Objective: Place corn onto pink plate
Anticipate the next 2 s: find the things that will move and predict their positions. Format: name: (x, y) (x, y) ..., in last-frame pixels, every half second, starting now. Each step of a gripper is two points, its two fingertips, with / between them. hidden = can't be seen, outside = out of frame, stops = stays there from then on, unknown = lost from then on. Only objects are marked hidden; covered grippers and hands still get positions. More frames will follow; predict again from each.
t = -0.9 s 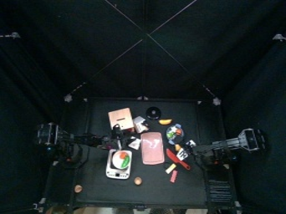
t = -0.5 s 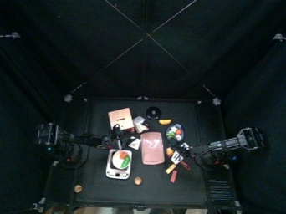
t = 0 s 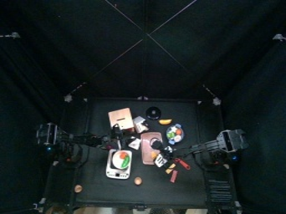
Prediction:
yellow toy corn: (155, 155) (151, 150) stops
right gripper: (153, 159)/(157, 153) (148, 153)/(153, 147) (148, 151)/(153, 146) (148, 151)/(154, 145) (146, 151)/(155, 143)

